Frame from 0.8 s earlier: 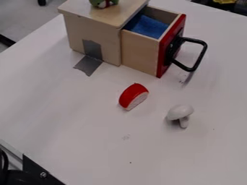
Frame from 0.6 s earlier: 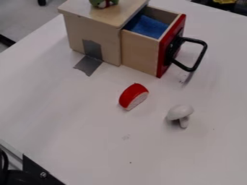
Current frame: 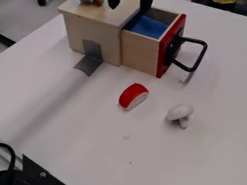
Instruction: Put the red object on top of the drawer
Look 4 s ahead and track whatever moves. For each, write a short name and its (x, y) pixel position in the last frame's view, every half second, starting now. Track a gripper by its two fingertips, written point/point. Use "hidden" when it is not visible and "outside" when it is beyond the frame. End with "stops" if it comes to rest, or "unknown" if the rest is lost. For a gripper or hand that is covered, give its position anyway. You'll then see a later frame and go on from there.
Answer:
red and white toy sushi: (134, 97) (134, 97) (134, 97) (132, 96) (133, 94) (129, 57) (121, 14) (111, 2) (107, 5)
black robot gripper: (113, 9)/(142, 14) (108, 44)/(136, 57) (105, 74)/(131, 88) (107, 98)/(130, 112) (114, 101)/(132, 113) (115, 67)/(132, 75) (107, 25)/(127, 29) (99, 10)/(117, 12) (94, 16)/(112, 18)

